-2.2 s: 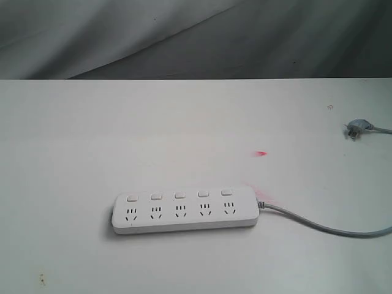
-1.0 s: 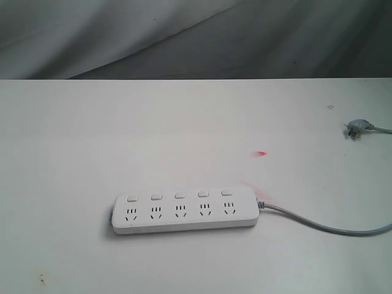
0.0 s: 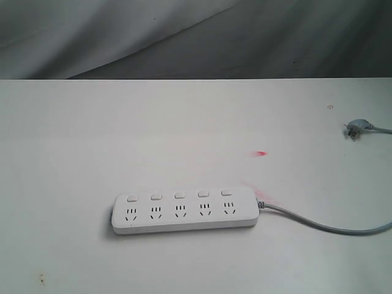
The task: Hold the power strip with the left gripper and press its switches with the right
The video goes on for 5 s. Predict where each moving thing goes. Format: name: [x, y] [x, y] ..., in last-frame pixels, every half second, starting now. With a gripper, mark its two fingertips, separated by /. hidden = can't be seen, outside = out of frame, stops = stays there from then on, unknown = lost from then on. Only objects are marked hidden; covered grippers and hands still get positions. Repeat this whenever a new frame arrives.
robot's left gripper: outside outside outside [18, 131]/[18, 131] [47, 165]/[47, 165] [74, 171]/[65, 201] [105, 173]/[105, 202] [119, 184]/[119, 215] [123, 188]/[123, 217] stops

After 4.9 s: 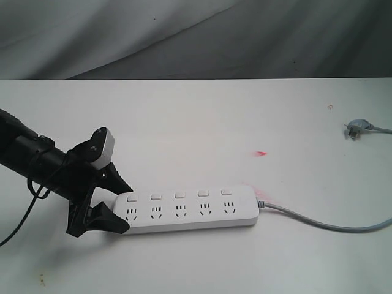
robot's right gripper: outside outside outside outside outside outside [284, 80]/[284, 80] [195, 126]/[195, 126] [154, 169]/[157, 152] [135, 178]/[146, 147] [128, 190]/[137, 157]

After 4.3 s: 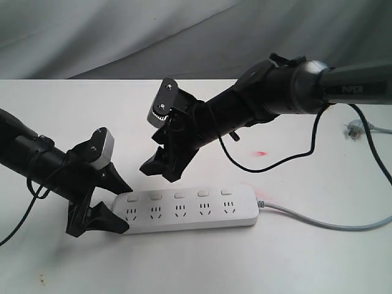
robot's right gripper: [145, 171]/[154, 141] [135, 176]/[144, 144] [126, 188]/[135, 154] [127, 194]/[137, 162] [134, 199]/[144, 167] [132, 193]/[143, 161] [153, 151]/[163, 120] [148, 182]/[157, 151] [150, 194]/[159, 163] [158, 196]/[168, 166] [158, 196]/[168, 166]

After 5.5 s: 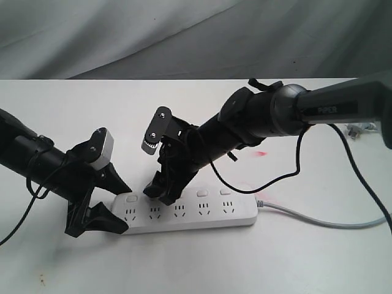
robot's right gripper: [152, 196]/[164, 166] [169, 141]/[180, 110] [182, 176]/[191, 147] [175, 192]/[184, 162] [180, 191]/[189, 162] [181, 193]/[190, 164] [174, 196]/[184, 167] [178, 198]/[190, 169] [178, 196]/[190, 168] [194, 146]/[204, 116] [203, 174]/[211, 145]

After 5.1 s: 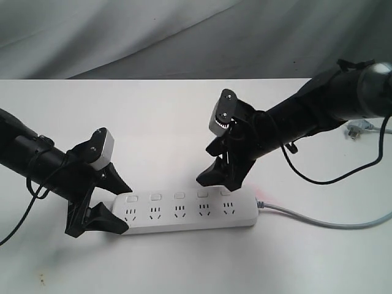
robot's right gripper: [202, 181]/[209, 152] [199, 186]/[207, 157] [202, 190]/[212, 162] [205, 189]/[215, 161] [201, 196]/[212, 168] [211, 155]/[223, 127] [217, 176]/[227, 149] [224, 192]/[235, 166] [224, 183]/[235, 156] [225, 184]/[237, 157] [226, 189]/[239, 163]

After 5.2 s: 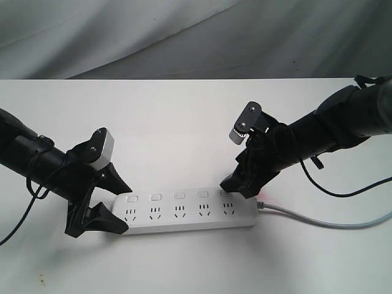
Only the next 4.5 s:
robot's right gripper: [228, 190]/[240, 165] [221, 191]/[235, 165] [228, 121]/[250, 93] outside outside outside outside outside outside outside

